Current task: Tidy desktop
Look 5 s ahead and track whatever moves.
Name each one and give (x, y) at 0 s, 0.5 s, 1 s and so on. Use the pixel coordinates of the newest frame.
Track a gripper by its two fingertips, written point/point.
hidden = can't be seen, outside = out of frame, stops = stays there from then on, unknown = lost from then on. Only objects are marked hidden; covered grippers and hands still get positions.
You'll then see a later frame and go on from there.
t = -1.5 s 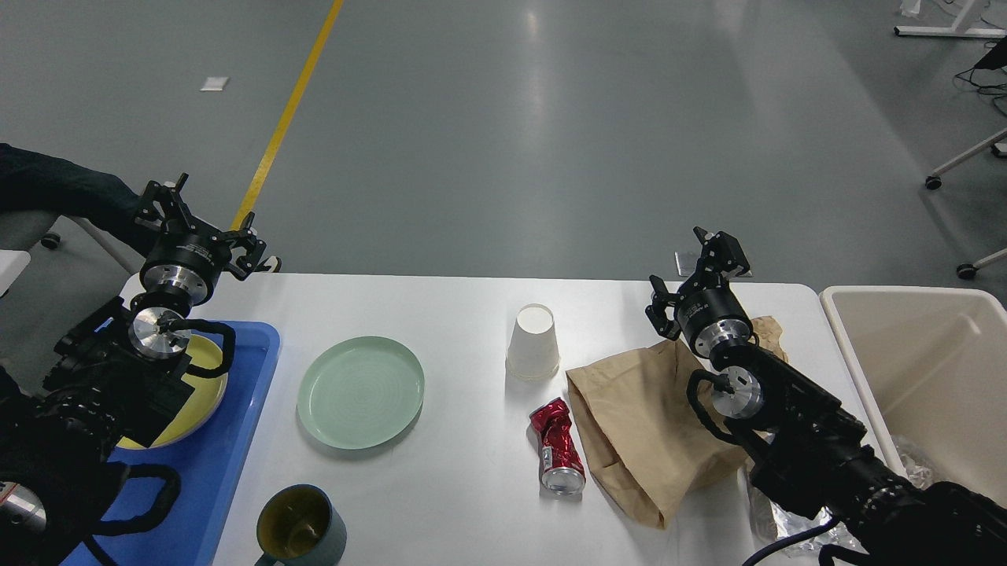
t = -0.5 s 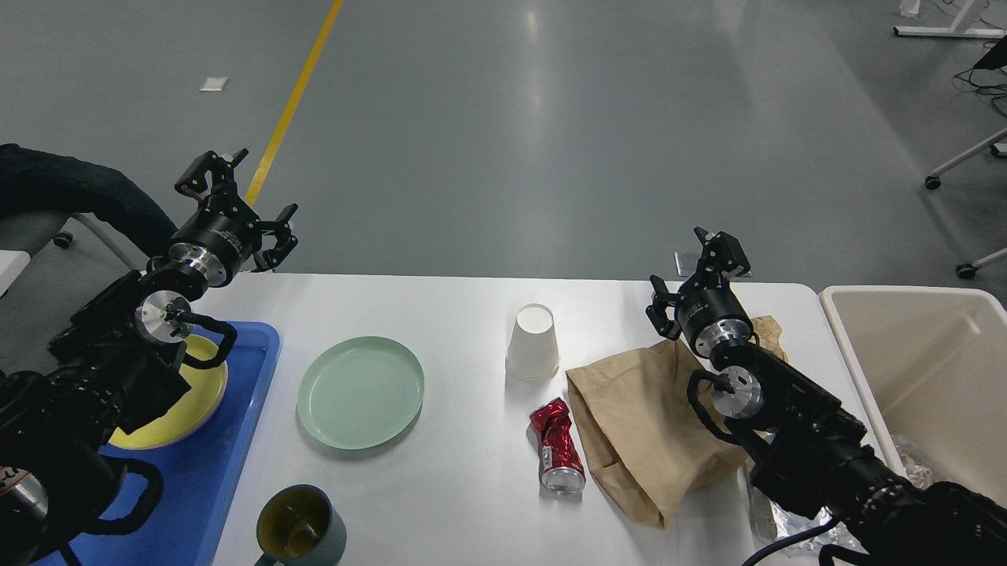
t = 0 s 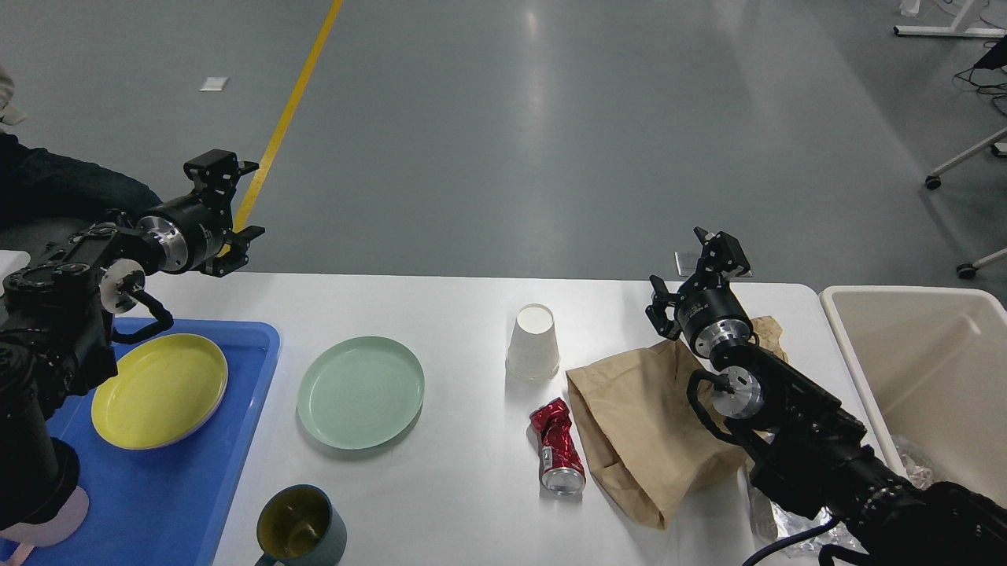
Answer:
dark teal mug: (300, 530) (300, 530) (300, 530) (300, 530) (302, 531) (308, 536) (303, 544) (305, 543) (225, 445) (144, 477) (138, 504)
robot's left gripper: (250, 181)/(248, 238) (296, 291)/(247, 323) (279, 405)/(209, 408) (266, 494)/(189, 487) (308, 530)/(239, 518) (305, 527)/(283, 522) outside (275, 554)/(275, 554) (170, 433)/(170, 433) (84, 482)/(84, 482) (95, 515)/(90, 517)

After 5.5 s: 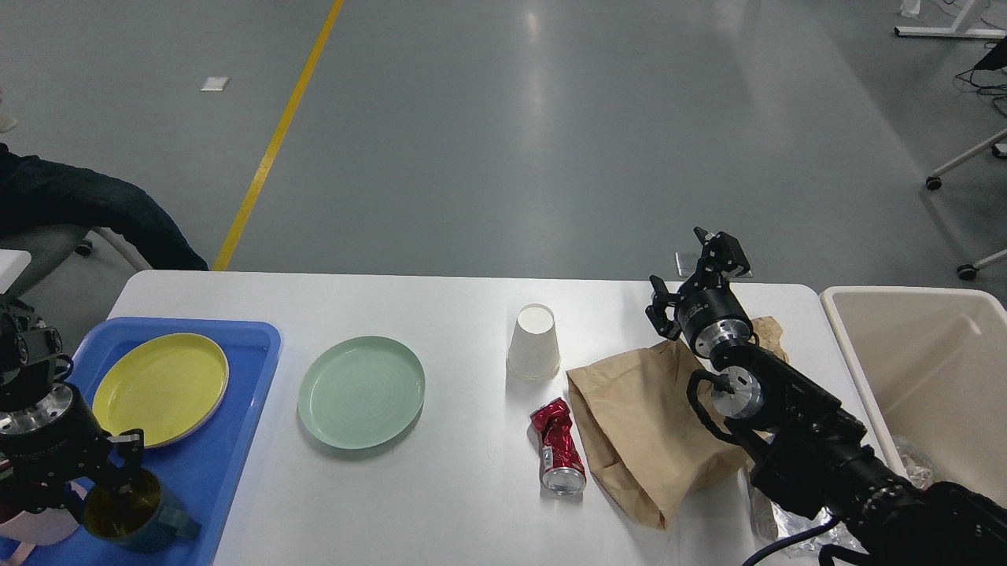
pale green plate: (362, 392) (362, 392) (362, 392) (362, 392) (362, 392) (374, 452) (364, 435) (353, 410) stops
robot's left gripper: (130, 494)/(67, 514) (135, 394)/(56, 414) (236, 327)/(165, 332) (326, 397)/(267, 398) (314, 425)/(273, 429) (313, 474)/(313, 474) (297, 461)/(297, 461) (244, 367)/(244, 367) (212, 373)/(182, 382) (280, 334)/(221, 352) (306, 369)/(244, 381)

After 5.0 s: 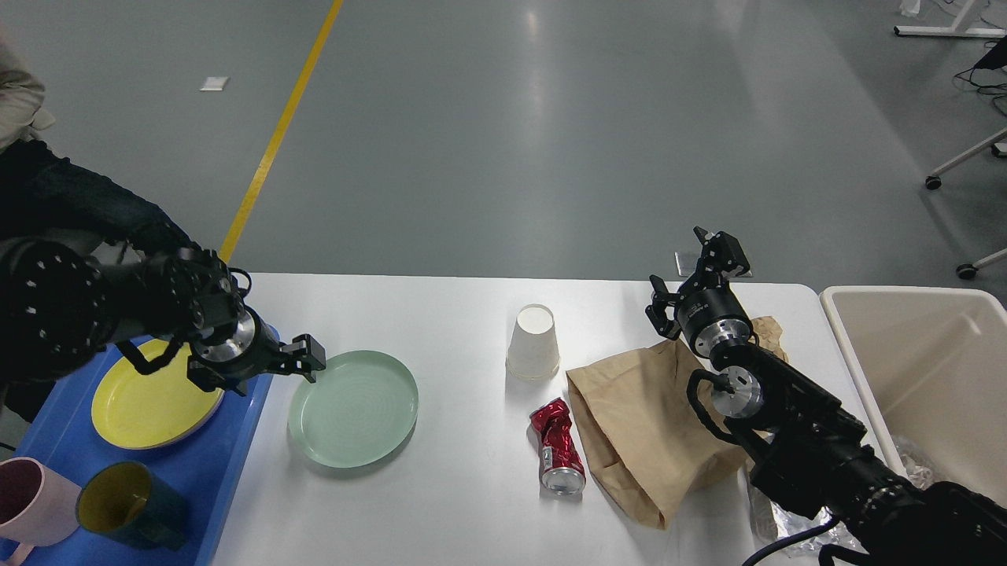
pale green plate: (352, 409) (352, 409) (352, 409) (361, 425) (344, 402) (270, 328) (168, 343) (147, 369) (162, 385) stops
robot's left gripper: (309, 376)/(247, 387) (328, 402)/(277, 414) (310, 425)/(284, 431) (301, 444)/(301, 444) (294, 407)/(294, 407) (234, 339)/(234, 339) (75, 376)/(75, 376) (84, 386)/(72, 393) (126, 371)/(63, 409) (175, 367)/(120, 408) (230, 298)/(221, 356)

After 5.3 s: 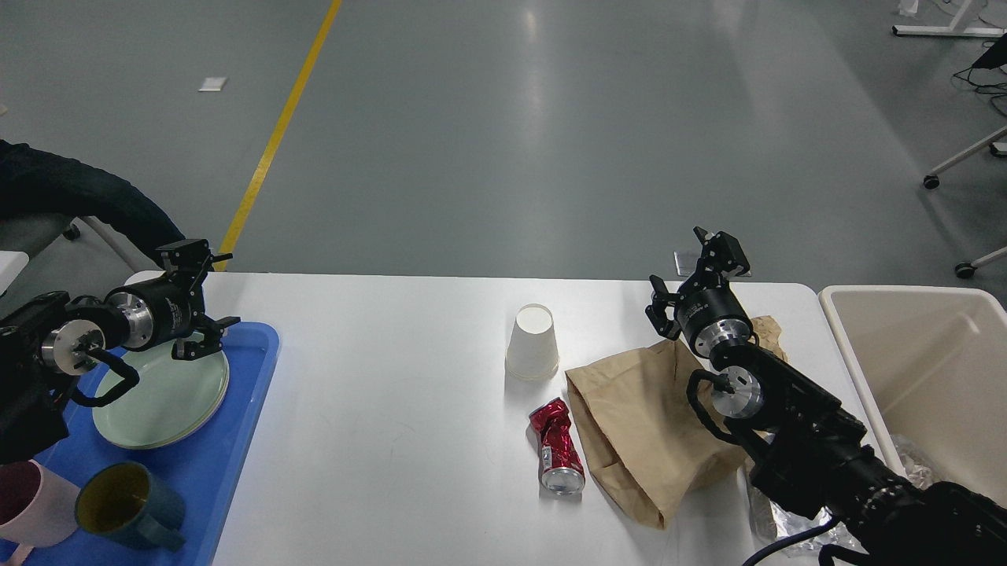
robot's left gripper: (222, 258)/(230, 316) (184, 208)/(217, 262) (164, 196)/(208, 247) (172, 197)/(214, 248) (195, 231)/(235, 280) (140, 206)/(197, 246) (113, 198)/(178, 232) (97, 195)/(166, 227) stops
robot's right gripper: (695, 224)/(656, 269) (695, 224)/(656, 269) (695, 224)/(656, 269) (695, 224)/(656, 269) (695, 224)/(656, 269) (695, 224)/(656, 269) (695, 224)/(656, 269) (695, 224)/(656, 269) (695, 224)/(656, 269) (694, 221)/(654, 266) (773, 163)/(728, 211)

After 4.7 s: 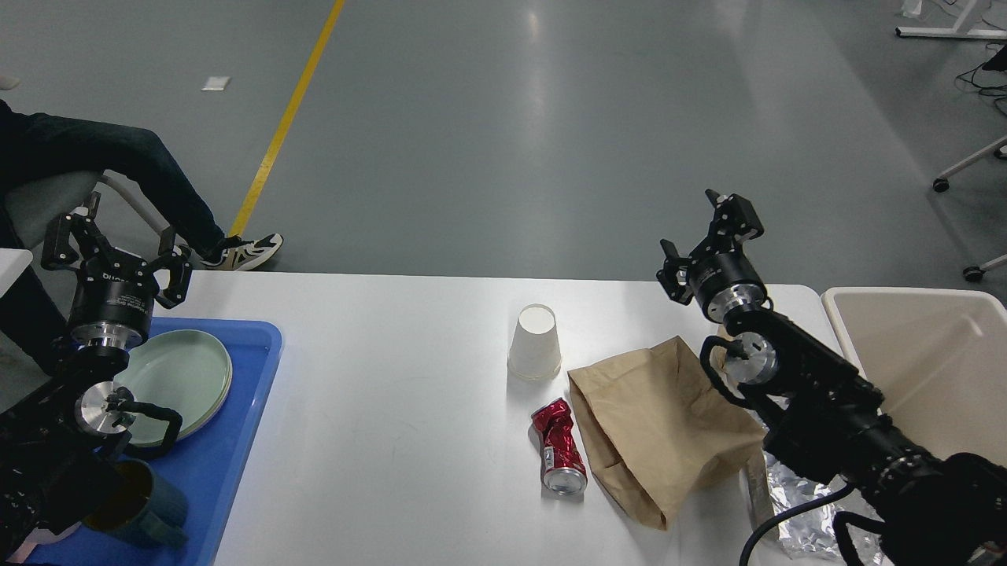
flat brown paper bag: (661, 428) (661, 428) (661, 428) (661, 428) (661, 428) (661, 428) (661, 428) (661, 428) (662, 429) (691, 356) (742, 243)
robot's right gripper: (710, 186)/(668, 232) (810, 171)/(765, 219) (839, 180)/(794, 228) (713, 168)/(702, 222) (672, 257)/(728, 273) (674, 306)/(738, 296) (709, 363)/(777, 346) (695, 389)/(754, 379) (701, 391)/(701, 391) (711, 354)/(711, 354) (781, 220)/(781, 220)

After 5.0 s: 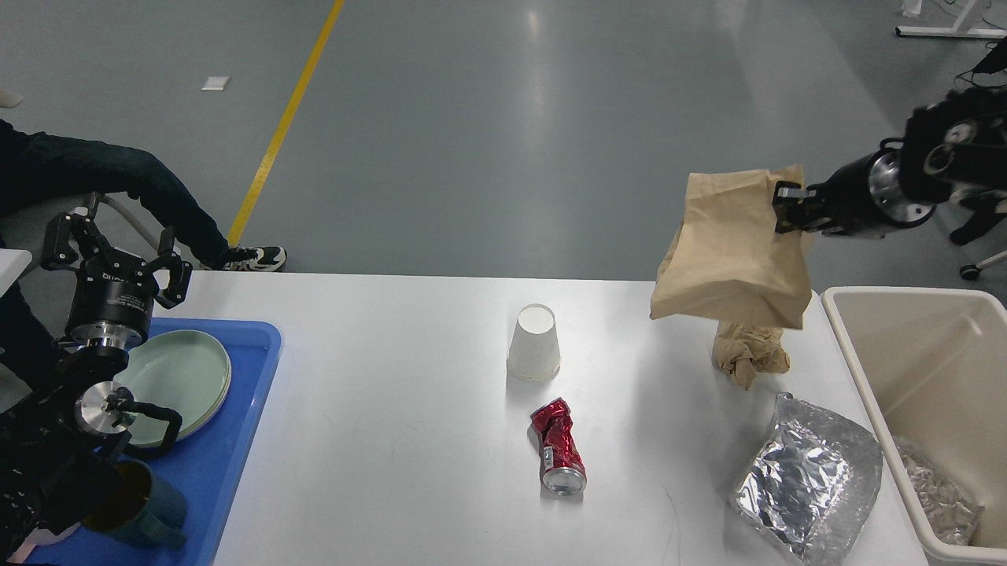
flat brown paper bag: (736, 252) (842, 312) (956, 445) (939, 493) stops
crinkled silver foil tray: (809, 478) (809, 478) (809, 478) (809, 478) (809, 478) (809, 478) (807, 479) (825, 453) (879, 363) (914, 195) (988, 165)
robot's right gripper: (773, 231)/(773, 231) (943, 151)/(943, 151) outside (928, 308)/(997, 345) (748, 312)/(823, 319) (720, 440)/(784, 466) (733, 463)/(733, 463) (766, 439)/(766, 439) (829, 382)/(829, 382) (845, 164)/(845, 164) (988, 224)/(988, 224)

